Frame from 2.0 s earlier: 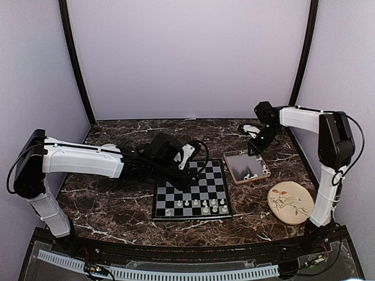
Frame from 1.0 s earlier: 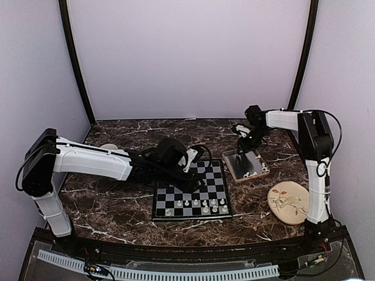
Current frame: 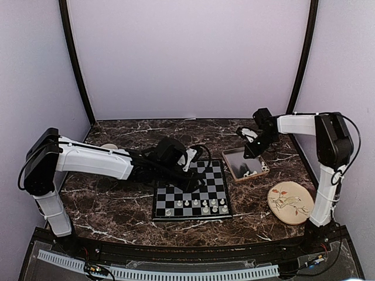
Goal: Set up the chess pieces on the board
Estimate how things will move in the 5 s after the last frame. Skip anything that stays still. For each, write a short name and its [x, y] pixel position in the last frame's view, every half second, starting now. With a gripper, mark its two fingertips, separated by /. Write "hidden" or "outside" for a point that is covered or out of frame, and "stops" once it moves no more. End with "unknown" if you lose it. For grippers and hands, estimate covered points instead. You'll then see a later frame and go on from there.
white chess pawn: [247, 156] [222, 155] [215, 160] [214, 160] [214, 161] [214, 162] [210, 169] [189, 178] [164, 193] [167, 201] [170, 203]
robot's left gripper: [195, 180]/[203, 183] [198, 162]/[205, 160] [208, 166]/[212, 162] [212, 162]/[215, 157] [213, 161]/[215, 157] [214, 162]/[216, 160] [212, 165]/[213, 165] [187, 167]/[188, 168] [163, 187]/[165, 187] [167, 198]/[169, 199] [170, 199]/[173, 200]
robot's right gripper: [245, 157]/[247, 156] [223, 158]/[224, 156] [215, 165]/[216, 162] [214, 166]/[215, 163] [214, 166]/[215, 163] [215, 166]/[216, 163] [216, 167]/[217, 162] [226, 173]/[228, 167] stops

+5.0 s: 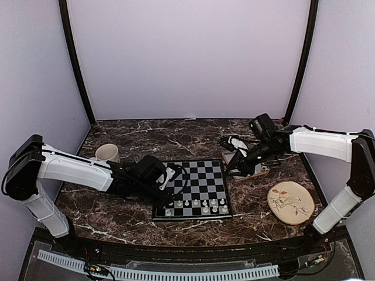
tall white chess piece: hidden hidden [246, 174] [246, 174] [246, 174] [246, 174] [246, 174] [246, 174] [246, 174] [246, 173] [241, 166]
robot's left gripper: [170, 199]/[173, 200] [169, 199]/[174, 203] [170, 170]/[180, 177] [181, 170]/[190, 176] [182, 173]/[191, 177] [182, 173]/[191, 177] [182, 175]/[191, 179] [182, 176]/[191, 180] [181, 178]/[190, 182] [181, 178]/[190, 182] [186, 163]/[194, 165]
robot's right gripper: [226, 174]/[227, 168] [226, 174]/[228, 168] [251, 152]/[254, 149] [256, 168]/[259, 165] [256, 171]/[256, 166] [255, 174]/[255, 170] [256, 176]/[255, 172] [254, 172]/[253, 167] [251, 174]/[250, 169] [252, 174]/[252, 171] [244, 163]/[245, 160]

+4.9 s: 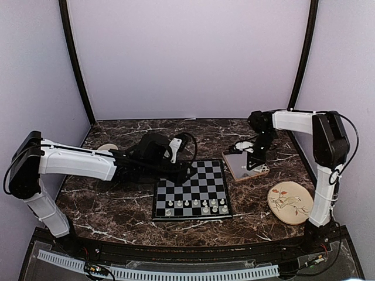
tall white chess piece: [246, 167] [221, 160] [211, 158] [209, 162] [208, 164] [204, 173] [195, 196] [195, 206] [195, 210] stops
robot's left gripper: [186, 168]/[195, 171] [198, 159]/[205, 159] [205, 161]/[211, 159] [208, 161]/[211, 160] [209, 161]/[210, 160] [204, 164]/[206, 164] [197, 189]/[199, 191] [198, 206]/[199, 209] [199, 208]/[201, 210] [200, 206]/[202, 209] [200, 198]/[203, 205]
robot's right gripper: [248, 169]/[248, 166] [220, 158]/[221, 156] [212, 164]/[212, 162] [210, 168]/[211, 166] [210, 168]/[211, 166] [214, 171]/[215, 167] [230, 180]/[230, 175] [230, 180]/[230, 175] [229, 180]/[230, 175] [229, 180]/[230, 175] [233, 170]/[234, 164]

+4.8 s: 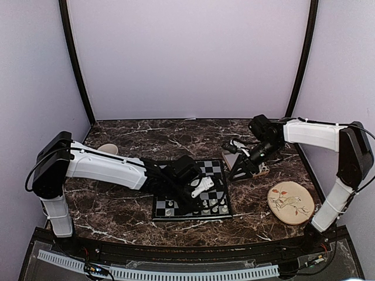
white chess bishop: hidden [257, 170] [257, 170] [257, 170] hidden [251, 164] [232, 155] [206, 166] [198, 170] [199, 175] [199, 177]
robot's left gripper: [199, 204]/[202, 210] [200, 161]/[209, 171] [195, 169]/[205, 178] [197, 169]/[207, 178] [198, 172]/[208, 180] [199, 172]/[208, 180] [195, 169]/[205, 175] [174, 150]/[185, 154] [169, 151]/[181, 155] stops
robot's right gripper: [230, 179]/[231, 174] [252, 128]/[266, 112] [253, 166]/[256, 162] [256, 171]/[259, 167] [260, 174]/[262, 170] [261, 173]/[262, 171] [235, 156]/[237, 154] [203, 173]/[205, 171] [198, 174]/[199, 171] [198, 178]/[200, 176] [198, 181]/[201, 176]

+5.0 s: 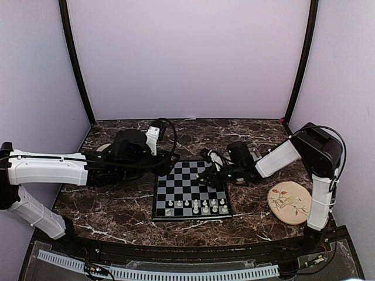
white chess bishop: [199, 177] [202, 178] [203, 178] [203, 178] [203, 179] [202, 182] [193, 196] [188, 204] [184, 209] [180, 210] [179, 211]
robot's left gripper: [167, 153]/[179, 156] [167, 155]/[179, 158] [182, 149]/[193, 154] [200, 165]/[209, 170] [202, 176]/[208, 179] [203, 177]/[204, 178] [192, 195]/[193, 197] [187, 205]/[188, 207] [184, 207]/[185, 209] [182, 208]/[183, 210] [179, 208]/[181, 211]
robot's right gripper: [198, 181]/[201, 176] [200, 179]/[203, 175] [221, 146]/[225, 141] [248, 149]/[252, 146] [247, 153]/[250, 151] [247, 154]/[250, 151] [247, 156]/[250, 154] [247, 157]/[249, 155] stops

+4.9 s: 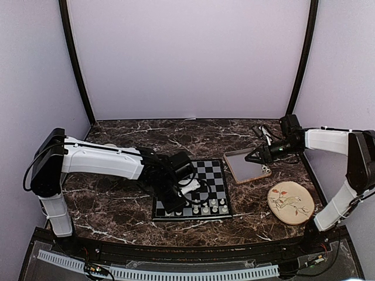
white chess piece: [264, 167] [264, 167] [264, 167] [264, 167] [264, 166] [263, 165] [253, 163] [243, 162] [237, 163] [232, 164] [227, 166]
robot's left gripper: [179, 208]/[180, 211] [177, 207]/[180, 211] [184, 186]/[190, 194] [193, 181]/[200, 188] [195, 180]/[202, 187] [194, 183]/[201, 189] [194, 184]/[201, 190] [193, 165]/[201, 167] [217, 169]/[223, 167] [221, 168]/[226, 165] [224, 163]/[227, 159]
robot's right gripper: [246, 159]/[249, 157] [246, 159]/[248, 157] [256, 148]/[260, 145] [262, 168]/[265, 166] [262, 167]/[266, 165] [261, 167]/[265, 165] [260, 164]/[263, 163] [249, 162]/[251, 160] [230, 172]/[231, 170] [228, 169]/[229, 167] [227, 171]/[228, 168]

